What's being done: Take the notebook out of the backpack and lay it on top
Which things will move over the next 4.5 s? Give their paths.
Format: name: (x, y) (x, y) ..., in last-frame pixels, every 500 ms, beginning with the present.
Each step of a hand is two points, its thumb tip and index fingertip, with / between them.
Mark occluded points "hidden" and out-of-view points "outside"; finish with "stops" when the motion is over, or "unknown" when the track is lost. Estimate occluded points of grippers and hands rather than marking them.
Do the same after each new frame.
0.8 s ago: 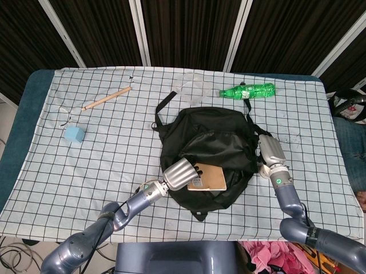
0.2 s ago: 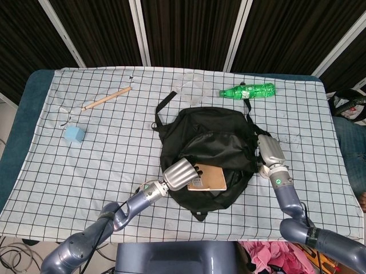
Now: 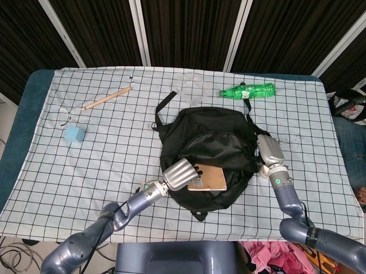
brown spiral notebook: (206, 168) (205, 167) (205, 164) (193, 153) (153, 115) (152, 104) (184, 122) (193, 149) (186, 165) (186, 165)
left robot hand: (196, 181)/(202, 172) (196, 180)/(202, 172) (193, 174)/(199, 167) (169, 163)/(174, 155) (131, 131)/(133, 121) (133, 121)/(134, 110) (167, 133)/(168, 126) (172, 158)/(184, 145) (132, 175)/(150, 150) (86, 172)/(98, 143)
right robot hand: (250, 157)/(250, 139) (252, 157)/(252, 139) (249, 156)/(249, 138) (246, 159)/(243, 143) (235, 180)/(230, 159) (234, 207)/(226, 176) (252, 202)/(243, 169) (271, 184)/(266, 152) (286, 173)/(285, 141) (295, 168)/(296, 135)

